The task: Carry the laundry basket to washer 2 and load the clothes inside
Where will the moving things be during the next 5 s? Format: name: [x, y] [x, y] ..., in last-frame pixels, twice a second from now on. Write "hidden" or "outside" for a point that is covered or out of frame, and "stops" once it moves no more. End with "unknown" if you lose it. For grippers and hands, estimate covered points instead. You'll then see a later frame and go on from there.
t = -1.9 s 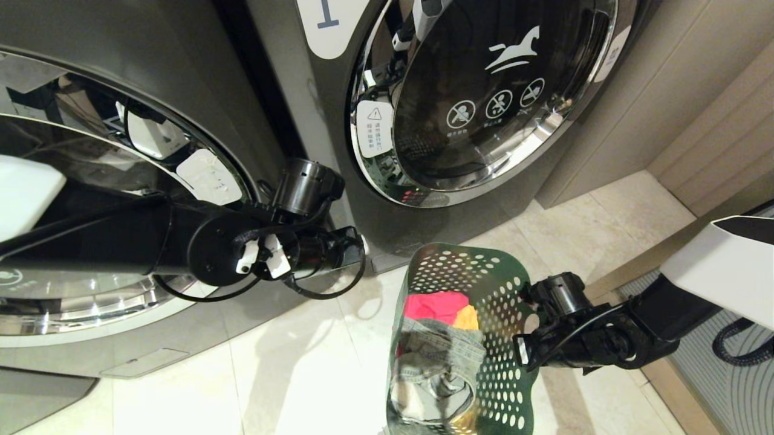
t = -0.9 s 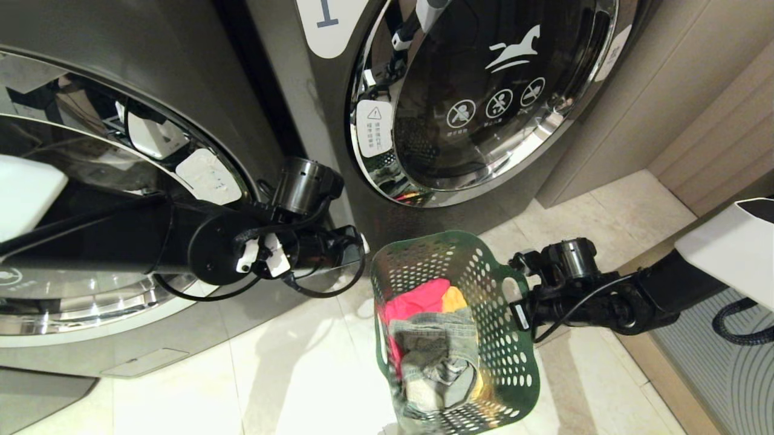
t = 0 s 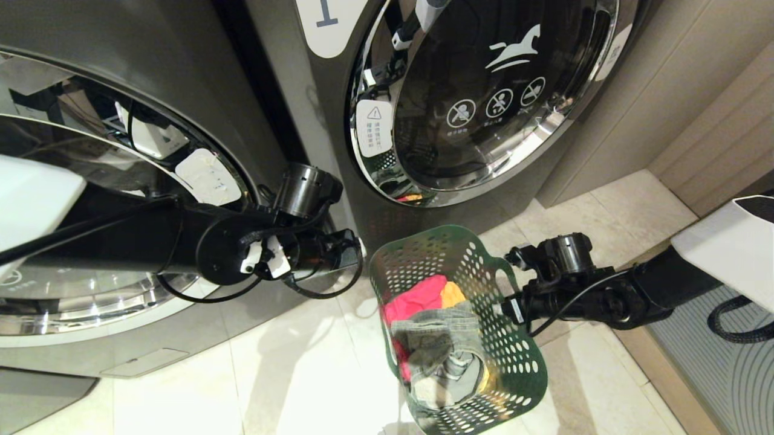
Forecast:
robot's left gripper: [339, 257] [338, 254] [315, 257] [239, 267] [110, 349] outside outside outside outside outside outside
robot's right gripper: [515, 300] [539, 303] [562, 293] [619, 276] [736, 330] outside outside outside outside outside outside

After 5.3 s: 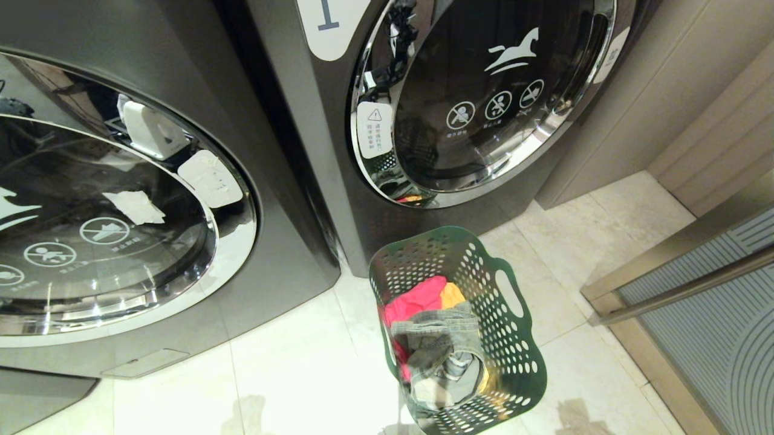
green laundry basket with clothes: [456, 331] [456, 331] [456, 331] [456, 332] [455, 335] [454, 338] [451, 350] [449, 362] [447, 370] [454, 371] [489, 380]
round chrome-rimmed washer door: [75, 199] [75, 199] [75, 199] [77, 201] [81, 206] [86, 210] [103, 223] [123, 241] [135, 251] [146, 247] [198, 227]

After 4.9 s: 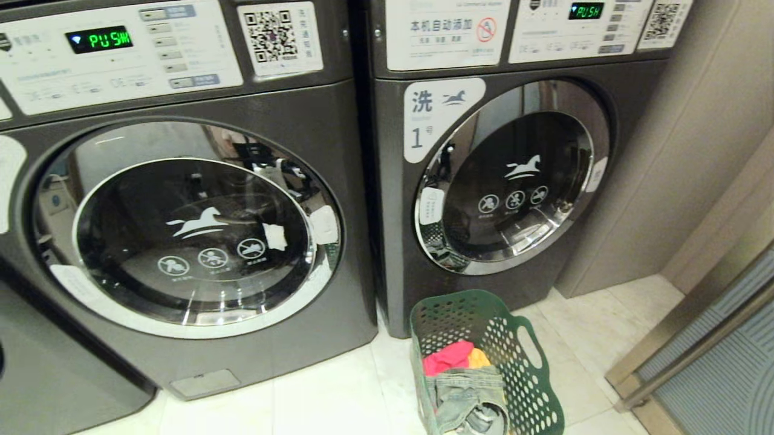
green laundry basket with clothes: [484, 378] [505, 385] [507, 387] [507, 387] [507, 387] [500, 384] [459, 382] [415, 383] [382, 383] stops
round chrome-rimmed washer door: [190, 230] [222, 220] [224, 220] [224, 220] [224, 220] [216, 220] [178, 221] [141, 222] [114, 222] stops

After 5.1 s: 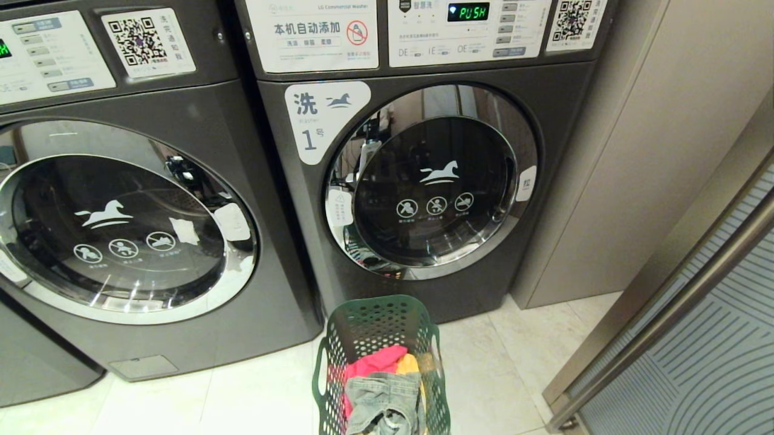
robot's left gripper: outside outside outside [121, 368] [160, 314] [165, 287] [187, 272] [201, 250] [207, 249] [211, 242] [220, 236]

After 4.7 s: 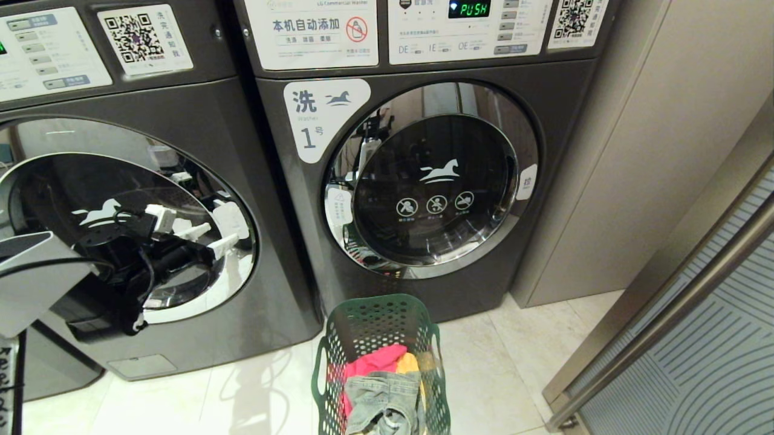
robot's left gripper: [214, 239] [222, 236] [225, 234] [228, 234] [226, 236] [225, 232] [229, 233] [232, 229] [236, 233] stops

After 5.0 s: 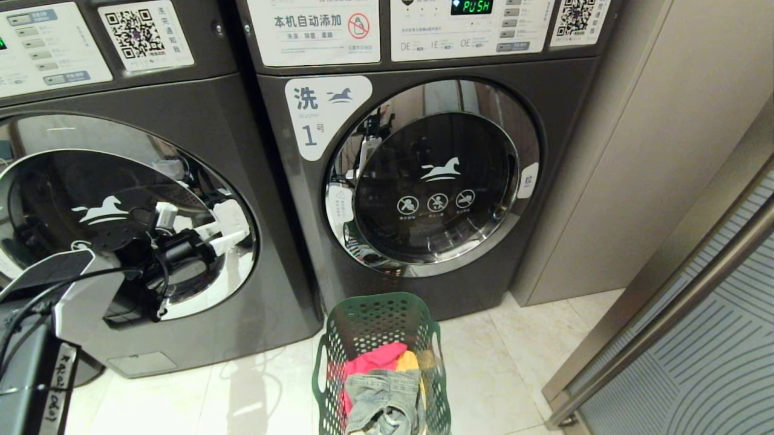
round chrome-rimmed washer door: [114, 220] [112, 224] [111, 224] [110, 224] [103, 233] [76, 266] [35, 315] [2, 347] [0, 360] stops
robot's left gripper: [238, 234] [244, 240] [222, 239] [162, 235] [76, 231] outside outside outside outside outside outside

